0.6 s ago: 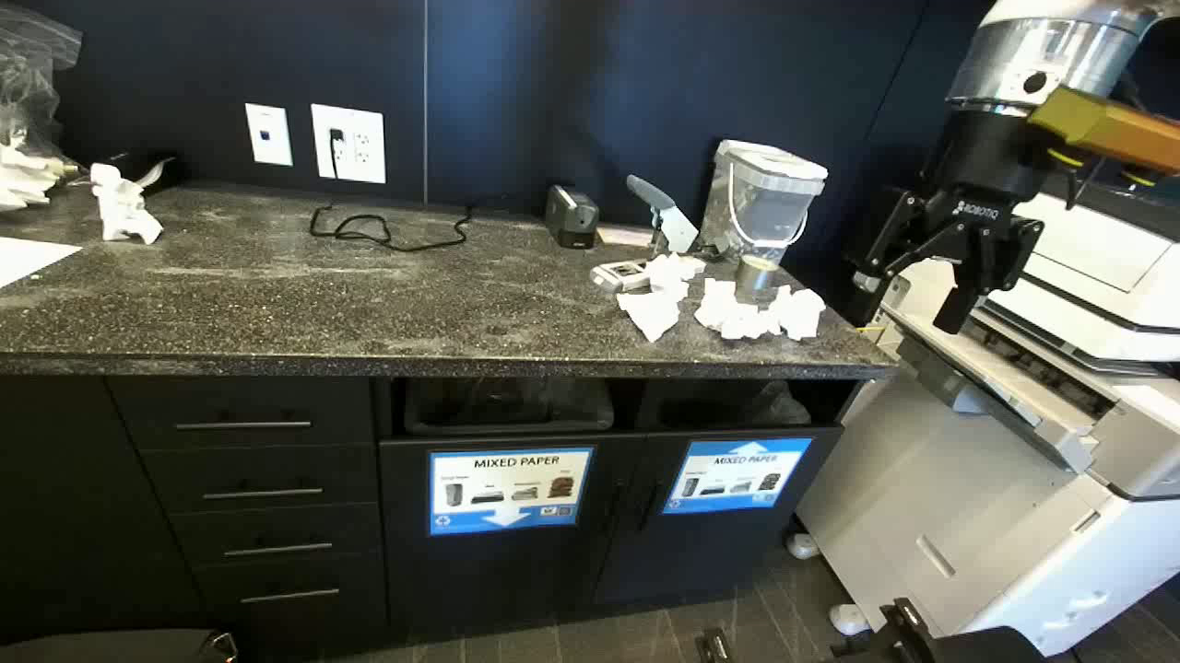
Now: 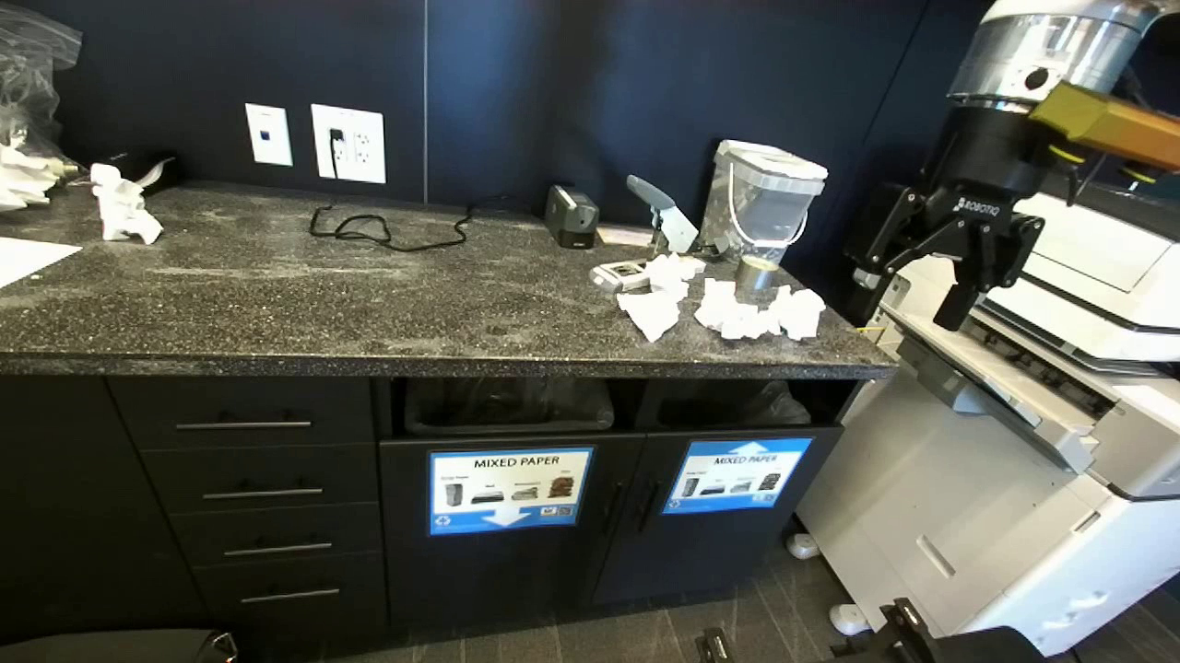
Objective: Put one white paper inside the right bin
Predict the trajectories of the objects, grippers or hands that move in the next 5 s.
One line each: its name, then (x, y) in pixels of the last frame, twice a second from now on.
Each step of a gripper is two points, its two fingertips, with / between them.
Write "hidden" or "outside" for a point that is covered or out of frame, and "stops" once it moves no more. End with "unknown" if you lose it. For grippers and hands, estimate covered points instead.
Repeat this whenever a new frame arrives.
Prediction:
crumpled white paper: (734, 313) (734, 313) (734, 313) (734, 313) (734, 313) (734, 313) (734, 314) (734, 317) (734, 321) (738, 329) (742, 337)
gripper: (943, 324)/(865, 315) (893, 328)/(823, 327) (843, 332)/(789, 337) (796, 302)/(754, 307) (764, 288)/(731, 296) (745, 304)/(719, 313) (736, 309)/(715, 318) (733, 314)/(713, 323) (729, 319)/(718, 324) (721, 323)/(720, 324) (727, 329)/(726, 330)

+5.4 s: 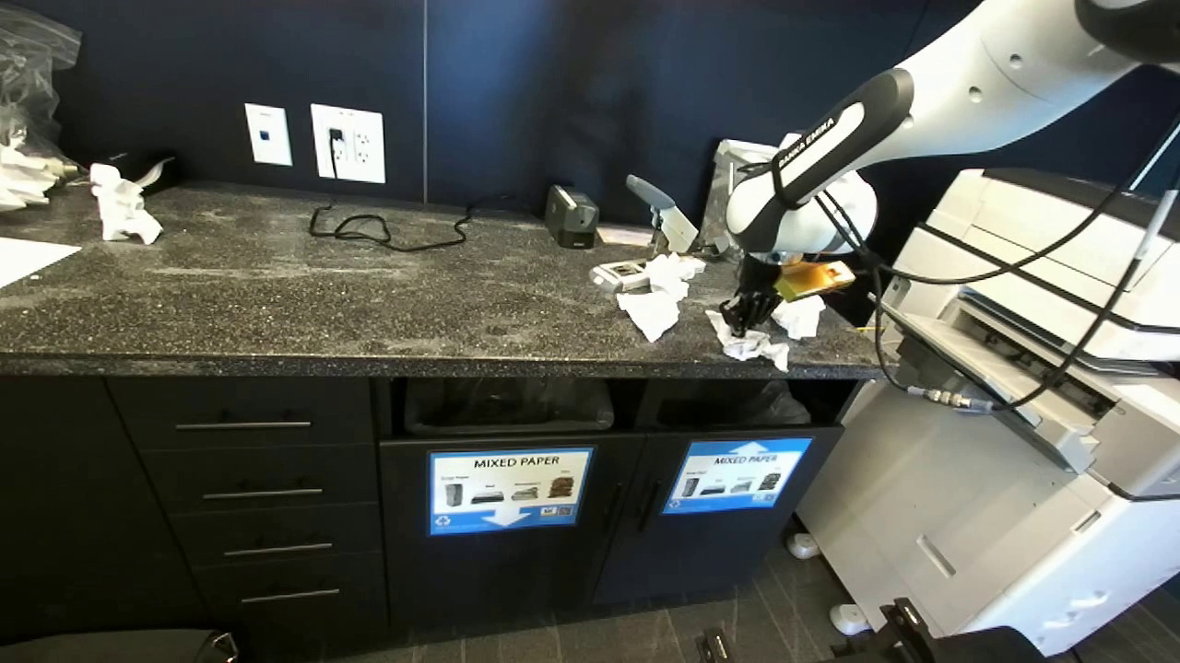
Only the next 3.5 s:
crumpled white paper: (745, 343) (753, 368) (743, 413) (728, 457) hidden hidden hidden hidden
gripper: (739, 343)/(737, 343) (746, 358)/(744, 359) (737, 409)/(734, 409) (720, 442)/(718, 442) (723, 428)/(721, 428) (728, 411)/(725, 411) (734, 409)/(732, 408) (742, 411)/(721, 404)

